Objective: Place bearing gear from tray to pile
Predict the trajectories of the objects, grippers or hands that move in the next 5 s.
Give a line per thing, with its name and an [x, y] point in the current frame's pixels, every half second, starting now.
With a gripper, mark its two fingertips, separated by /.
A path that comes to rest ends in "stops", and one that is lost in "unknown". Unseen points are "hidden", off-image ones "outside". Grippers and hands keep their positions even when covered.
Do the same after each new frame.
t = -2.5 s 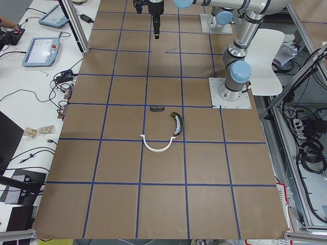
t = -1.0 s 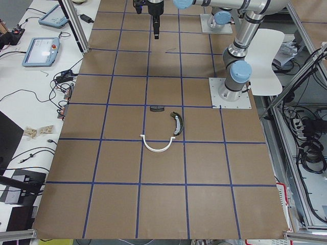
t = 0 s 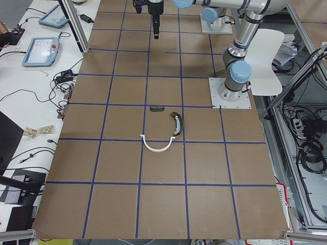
robot's right gripper: outside outside outside outside outside outside outside outside outside outside [148, 12]/[148, 11]

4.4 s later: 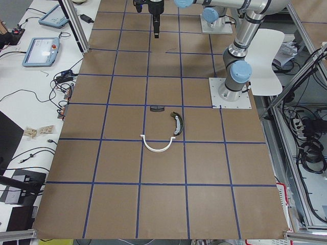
small black bearing gear: hidden hidden [152, 39] [156, 46] [159, 53] [159, 53] [159, 53] [159, 53] [159, 53] [158, 54] [155, 57]
robot's left gripper: [157, 38]/[157, 28] [156, 38]/[156, 28] [157, 39]/[157, 28] [154, 41]/[154, 31] [149, 53]/[149, 43] [153, 64]/[153, 55] [161, 56]/[161, 48] [163, 54]/[163, 46] [161, 57]/[161, 49] [161, 57]/[161, 51] [160, 56]/[160, 53]
robot's right gripper: outside [148, 8]/[148, 6] [150, 31]/[151, 30] [160, 48]/[160, 47] [161, 52]/[161, 49] [148, 32]/[150, 27] [148, 7]/[149, 1] outside outside outside outside

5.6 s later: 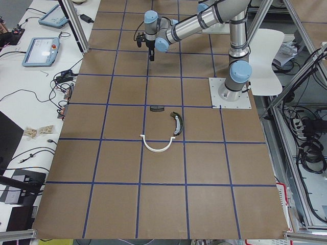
small black bearing gear: [152, 60] [152, 81] [152, 103] [153, 115] stops
small black bearing gear: hidden hidden hidden hidden hidden [150, 16] [152, 27] [156, 41] [158, 51] [159, 52] [161, 53]
robot's left gripper: [152, 62]/[152, 59] [150, 88]/[150, 85] [152, 108]/[152, 104] [155, 115]/[155, 111] [154, 117]/[154, 108] [151, 108]/[151, 97] [149, 77]/[148, 67] [153, 46]/[154, 35] [153, 34]/[154, 23] [154, 37]/[155, 26] [159, 39]/[159, 29]
robot's right gripper: outside outside outside outside outside [150, 13]/[151, 12] [152, 32]/[153, 31] [155, 47]/[156, 46] [159, 53]/[160, 52] [158, 53]/[160, 51] [150, 37]/[154, 32]

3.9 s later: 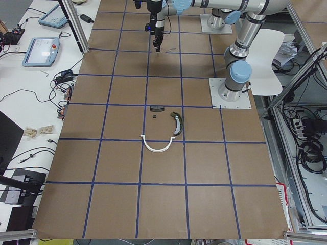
small black bearing gear: [158, 51] [159, 52] [160, 53] [161, 54] [161, 54] [161, 54] [161, 54] [161, 54] [160, 54] [158, 53] [155, 58]
robot's left gripper: [152, 35]/[153, 24] [153, 36]/[154, 25] [158, 38]/[159, 28] [160, 38]/[160, 28] [160, 45]/[159, 36] [162, 52]/[162, 44] [164, 57]/[164, 49] [163, 59]/[163, 51] [163, 58]/[163, 54] [160, 55]/[160, 53] [155, 55]/[154, 52]
robot's right gripper: [158, 52]/[159, 51] [159, 54]/[161, 52] [151, 43]/[155, 39] [151, 24]/[155, 19] [154, 15]/[157, 10] [155, 2]/outside outside outside stops

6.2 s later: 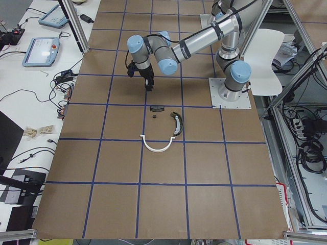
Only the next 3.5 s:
small black bearing gear: [149, 90] [150, 110] [151, 115] [152, 118] stops
robot's left gripper: [153, 89]/[153, 86] [153, 110]/[154, 106] [153, 119]/[153, 115] [152, 120]/[153, 116] [151, 123]/[154, 112] [150, 112]/[152, 100] [149, 79]/[149, 68] [155, 49]/[155, 39]

